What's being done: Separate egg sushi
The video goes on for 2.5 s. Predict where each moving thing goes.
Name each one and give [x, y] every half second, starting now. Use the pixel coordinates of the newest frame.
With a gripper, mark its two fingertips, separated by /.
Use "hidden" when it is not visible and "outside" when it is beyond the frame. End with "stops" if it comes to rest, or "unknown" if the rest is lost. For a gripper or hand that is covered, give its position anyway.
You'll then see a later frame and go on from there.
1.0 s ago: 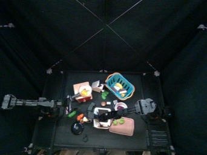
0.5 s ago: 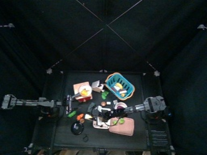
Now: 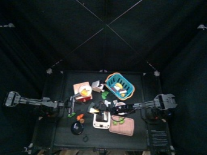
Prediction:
robot's left gripper: [84, 104]/[83, 112] [88, 105]/[87, 113] [94, 106]/[93, 114] [96, 106]/[95, 113] [96, 106]/[95, 113] [95, 105]/[94, 112]

